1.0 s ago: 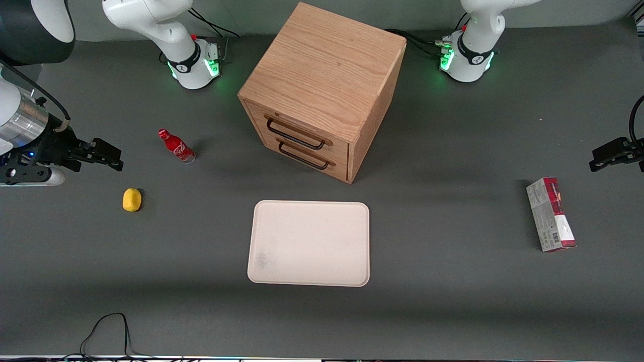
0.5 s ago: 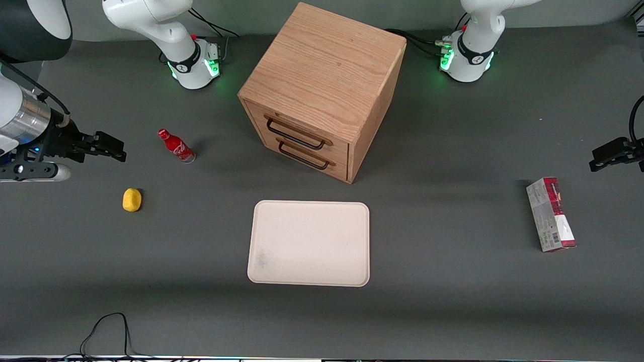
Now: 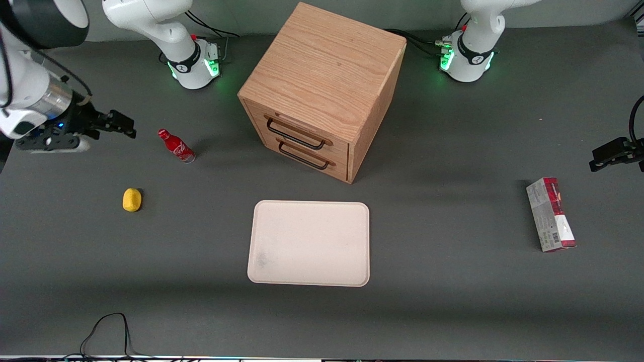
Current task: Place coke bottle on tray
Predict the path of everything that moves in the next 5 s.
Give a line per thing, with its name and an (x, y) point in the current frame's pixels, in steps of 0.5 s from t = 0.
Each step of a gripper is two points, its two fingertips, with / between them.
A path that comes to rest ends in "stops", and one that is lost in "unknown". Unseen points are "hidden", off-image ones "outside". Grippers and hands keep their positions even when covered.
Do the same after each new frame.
red coke bottle: (178, 148) (178, 148) (178, 148) (178, 148) (178, 148) (175, 151) (171, 154) (176, 170) (184, 189) (230, 225) (256, 259)
gripper: (100, 137)/(134, 136) (137, 129)/(166, 126) (147, 137)/(173, 135) (153, 141)/(179, 139) (155, 138)/(179, 137) (164, 138)/(174, 137) (157, 142)/(167, 142) (150, 151)/(163, 149) (163, 177)/(178, 174) (215, 215)/(229, 211) (241, 253)/(253, 249)

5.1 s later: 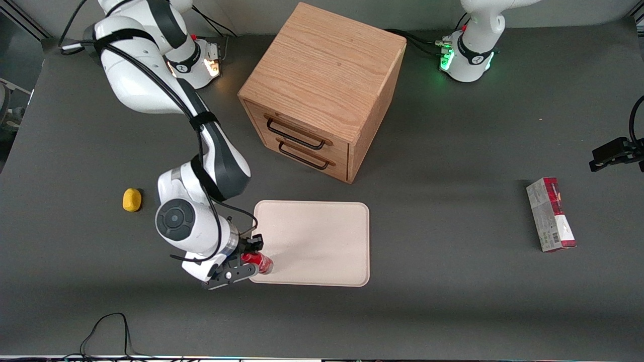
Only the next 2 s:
gripper: (243, 255)/(255, 252) (240, 261)/(262, 255) (228, 265)/(260, 256) (139, 216)/(176, 213) (101, 140)/(136, 139)

